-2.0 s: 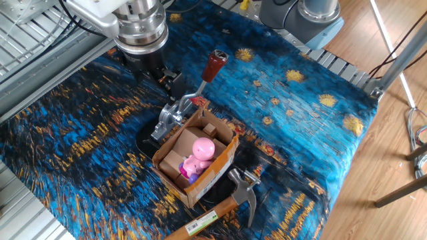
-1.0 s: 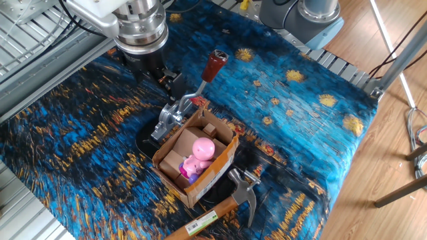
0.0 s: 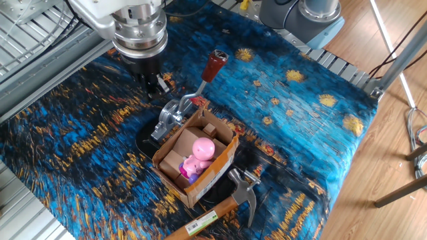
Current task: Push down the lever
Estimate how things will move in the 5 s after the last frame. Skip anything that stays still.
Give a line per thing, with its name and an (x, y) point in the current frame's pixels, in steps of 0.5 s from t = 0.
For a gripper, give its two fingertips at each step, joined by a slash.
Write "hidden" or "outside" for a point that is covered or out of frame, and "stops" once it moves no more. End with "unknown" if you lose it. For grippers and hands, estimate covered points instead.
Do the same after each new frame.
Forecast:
gripper: (152, 98)/(151, 97) (151, 98)/(150, 98) (149, 98)/(149, 98) (146, 99)/(146, 99) (154, 84)/(153, 83) (180, 65)/(179, 64) (185, 62)/(184, 61) (181, 55)/(180, 55) (180, 55)/(179, 55) (175, 58)/(174, 57) (181, 52)/(180, 52)

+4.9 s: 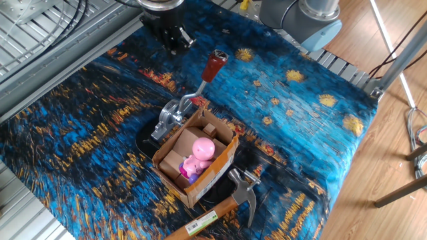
metal lever with red handle: (199, 87) (199, 87) (199, 87) (199, 87) (199, 87) (199, 87) (198, 88) (194, 91) (191, 92) (187, 94) (184, 96)
pink toy figure: (197, 159) (197, 159) (197, 159) (197, 159) (197, 159) (197, 159) (197, 160) (196, 163) (196, 164) stops
gripper: (175, 55)/(174, 55) (199, 44)/(199, 44) (208, 45)/(208, 45) (217, 43)/(217, 42) (225, 43)/(224, 43) (230, 51)/(229, 51) (227, 63)/(226, 63) (219, 67)/(219, 66) (216, 66)/(216, 66) (209, 67)/(208, 67) (203, 71)/(203, 71)

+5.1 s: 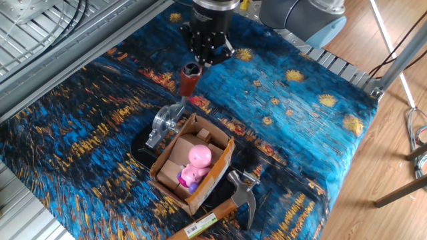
metal lever with red handle: (183, 96) (179, 99) (176, 103) (173, 106) stops
gripper: (202, 72)/(201, 71) (197, 78)/(196, 77) (190, 85)/(190, 84) (187, 94)/(186, 93) (185, 102)/(184, 101) (183, 108)/(182, 108) (183, 109)/(183, 109) (191, 97)/(191, 97) (196, 99)/(196, 99) (197, 97)/(197, 97) (194, 96)/(193, 95)

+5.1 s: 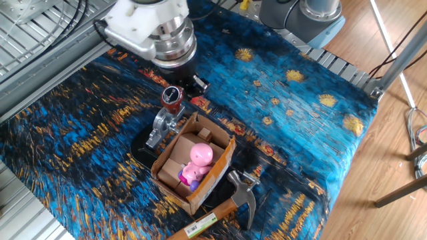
metal lever with red handle: (171, 109) (170, 110) (169, 112) (167, 115) (165, 117) (165, 117) (165, 117) (163, 119) (160, 125) (157, 130) (154, 140)
gripper: (191, 96)/(191, 96) (189, 99)/(189, 99) (187, 104)/(187, 103) (184, 111)/(183, 110) (184, 108)/(184, 108) (192, 87)/(192, 87) (188, 95)/(188, 94) (175, 115)/(174, 115) (168, 118)/(159, 113) (167, 127)/(156, 122) (159, 136)/(149, 132)

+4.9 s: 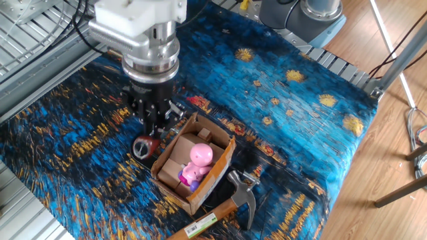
metal lever with red handle: (154, 138) (151, 146) (150, 153) (150, 157) (150, 160) (151, 162) stops
gripper: (160, 135)/(150, 130) (158, 147)/(148, 142) (152, 157)/(144, 153) (151, 165)/(143, 161) (154, 171)/(147, 168) (151, 171)/(145, 168) (150, 172)/(144, 170) (151, 174)/(145, 171) (152, 176)/(146, 173) (150, 177)/(145, 175) (146, 166)/(142, 164)

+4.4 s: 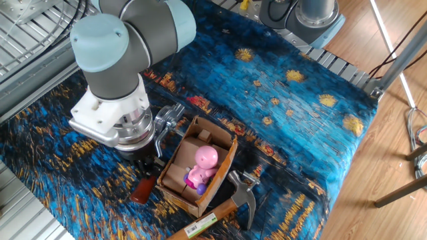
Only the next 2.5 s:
gripper: (151, 177)/(146, 174) (148, 173)/(144, 171) (142, 151)/(141, 151) (143, 121)/(143, 121) (153, 113)/(153, 113) (151, 112)/(150, 111)

